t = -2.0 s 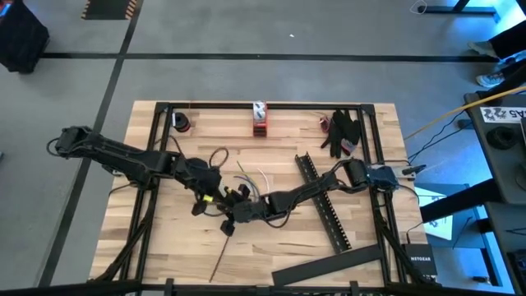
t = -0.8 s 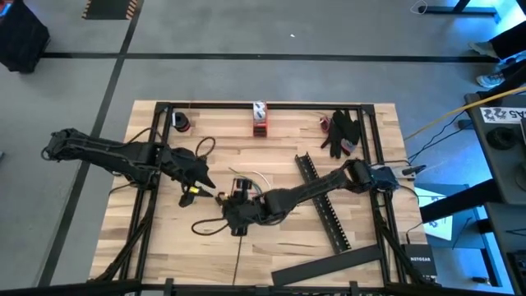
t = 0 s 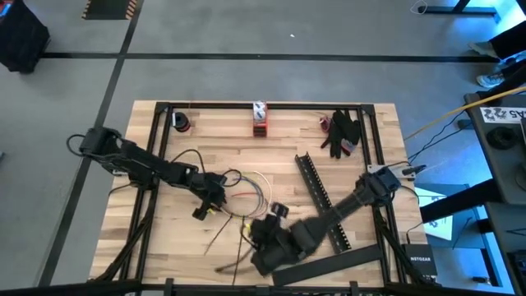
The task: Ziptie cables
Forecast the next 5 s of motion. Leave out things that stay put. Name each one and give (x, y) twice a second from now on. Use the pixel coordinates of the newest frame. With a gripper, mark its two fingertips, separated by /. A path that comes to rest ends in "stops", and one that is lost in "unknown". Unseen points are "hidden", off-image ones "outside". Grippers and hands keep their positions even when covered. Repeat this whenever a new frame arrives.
bundle of coloured wires: (245, 194) (245, 180) (232, 175) (222, 176) (218, 176) (217, 176) (216, 177) (213, 179) (205, 183) (204, 182) (208, 179)
black slotted cable duct: (323, 204) (323, 204) (323, 204) (323, 204) (323, 204) (317, 201) (303, 193) (290, 188) (283, 196) stops
black zip tie: (239, 249) (243, 233) (247, 213) (250, 198) (247, 197) (247, 197) (246, 199) (243, 202) (235, 207) (232, 203) (238, 204)
black zip tie: (219, 234) (241, 219) (229, 186) (211, 150) (210, 151) (209, 150) (209, 152) (208, 154) (199, 155) (187, 152) (190, 140)
robot's left gripper: (225, 204)/(221, 212) (221, 200)/(220, 202) (203, 185)/(203, 187) (199, 178)/(199, 180) (195, 176)/(195, 178) (195, 176)/(194, 178) (194, 177)/(194, 178) (192, 181)/(192, 182) (179, 183)/(179, 185) (179, 180)/(178, 182) (183, 176)/(183, 178)
robot's right gripper: (254, 234)/(258, 223) (285, 242)/(289, 231) (275, 199)/(280, 189) (278, 162)/(284, 154) (301, 168)/(308, 161) (299, 186)/(309, 179) (276, 185)/(277, 184) (262, 192)/(262, 191) (250, 196)/(251, 189) (226, 183)/(228, 167) (214, 192)/(214, 177)

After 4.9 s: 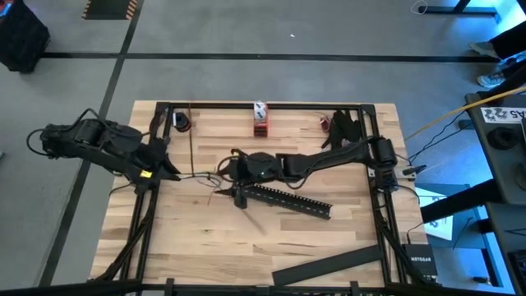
bundle of coloured wires: (207, 179) (212, 178) (228, 172) (253, 182) (277, 192) (295, 200) (290, 201) (289, 202) (288, 201) stops
black zip tie: (237, 205) (244, 199) (229, 205) (243, 215) (256, 225) (265, 232) (258, 230) (257, 230) (252, 230) (249, 230) (247, 228)
black zip tie: (192, 141) (186, 136) (195, 126) (222, 148) (249, 170) (271, 187) hidden hidden hidden hidden hidden
robot's left gripper: (182, 177)/(181, 179) (186, 175)/(185, 177) (183, 171)/(183, 172) (220, 179)/(220, 181) (248, 190)/(247, 191) (251, 190)/(250, 192) (244, 189)/(243, 191) (245, 186)/(244, 190) (245, 180)/(243, 190) (249, 185)/(248, 193) (243, 188)/(243, 194)
robot's right gripper: (215, 192)/(215, 176) (214, 187)/(215, 180) (242, 178)/(242, 177) (285, 196)/(285, 196) (313, 212)/(313, 212) (312, 212)/(312, 212) (298, 207)/(298, 207) (296, 208)/(296, 208) (292, 208)/(292, 207) (291, 211)/(293, 204) (292, 209)/(293, 200)

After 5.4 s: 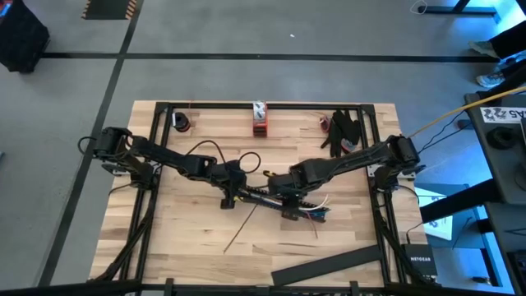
black zip tie: (244, 224) hidden hidden hidden (261, 174) (263, 172) (263, 172) (263, 173) stops
robot's left gripper: (244, 187)/(244, 194) (244, 188)/(244, 194) (245, 188)/(244, 194) (244, 185)/(244, 192) (231, 180)/(230, 187) (228, 180)/(227, 187) stops
robot's right gripper: (287, 206)/(289, 197) (261, 201)/(262, 198) (263, 200)/(264, 199) (270, 185)/(270, 184) (284, 206)/(284, 205) (302, 229)/(302, 228) (316, 222)/(316, 222) (318, 217)/(318, 217) (315, 220)/(315, 220) (324, 213)/(324, 213) (328, 213)/(328, 213)

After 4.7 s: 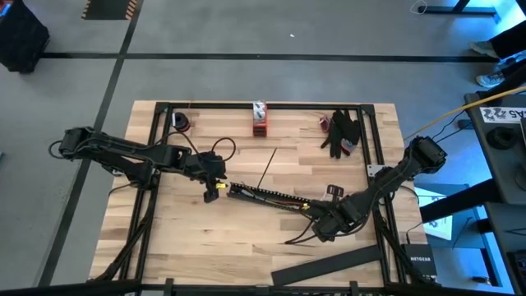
bundle of coloured wires: (278, 200) (278, 200) (278, 200) (278, 200) (278, 200) (278, 200) (278, 200) (278, 200) (278, 200) (265, 207) (254, 215)
black slotted cable duct: (278, 200) (278, 200) (278, 200) (278, 200) (278, 200) (278, 200) (278, 200) (278, 200) (278, 200) (261, 206) (251, 214)
black zip tie: (266, 172) (267, 174) (267, 173) (267, 173) (267, 173) (267, 173) (267, 173) (267, 173) (267, 173) (241, 175) (235, 177)
robot's left gripper: (226, 179)/(227, 186) (226, 179)/(227, 186) (226, 179)/(227, 186) (226, 179)/(227, 185) (226, 179)/(227, 185) (226, 179)/(227, 185) (226, 178)/(227, 185) (235, 179)/(235, 186) (243, 185)/(243, 192) (220, 193)/(220, 194) (213, 190)/(212, 196)
robot's right gripper: (322, 212)/(322, 212) (326, 208)/(326, 207) (325, 196)/(325, 196) (332, 208)/(332, 208) (329, 205)/(329, 205) (336, 204)/(336, 204) (335, 213)/(335, 213) (321, 217)/(321, 217) (317, 222)/(317, 222) stops

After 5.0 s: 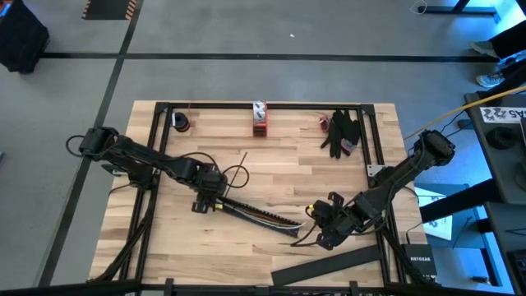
flat black duct cover: (327, 266) (327, 266) (326, 265) (325, 263) (323, 263) (313, 250) (301, 233) (295, 216) (299, 200) (306, 182) (309, 164)
robot's left gripper: (213, 190)/(212, 196) (208, 184)/(206, 195) (199, 190)/(197, 202) (200, 192)/(200, 202) (208, 195)/(207, 203) (235, 192)/(231, 203) (259, 199)/(253, 209) (260, 207)/(256, 214) (257, 203)/(257, 203) (268, 177)/(268, 177) (269, 160)/(270, 160)
robot's right gripper: (316, 223)/(316, 223) (312, 259)/(312, 248) (316, 263)/(315, 254) (315, 258)/(315, 257) (315, 259)/(315, 259) (306, 236)/(306, 236) (299, 220)/(299, 220) (293, 214)/(293, 214) (302, 194)/(302, 188) (300, 157)/(303, 142) (293, 142)/(299, 125)

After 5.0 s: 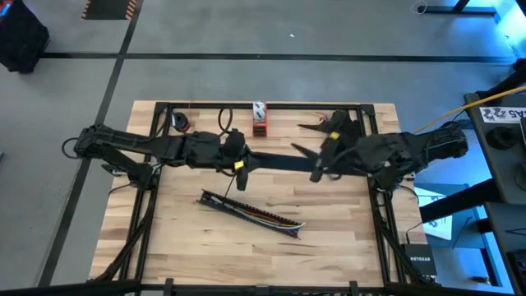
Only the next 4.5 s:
flat black duct cover: (309, 164) (309, 143) (309, 145) (309, 145) (310, 147) (310, 146) (310, 155) (311, 174) (311, 190) (309, 193)
robot's left gripper: (269, 160)/(270, 160) (270, 142)/(270, 142) (270, 143)/(270, 143) (270, 143)/(270, 143) (270, 145)/(270, 145) (270, 145)/(270, 145) (264, 144)/(265, 149) (231, 164)/(232, 172) (245, 192)/(244, 199) (247, 195)/(246, 202)
robot's right gripper: (293, 142)/(299, 125) (275, 159)/(278, 141) (271, 154)/(276, 136) (271, 152)/(275, 135) (270, 151)/(274, 135) (271, 150)/(274, 137) (271, 153)/(274, 139) (271, 180)/(273, 165) (272, 189)/(274, 174) (271, 190)/(274, 175)

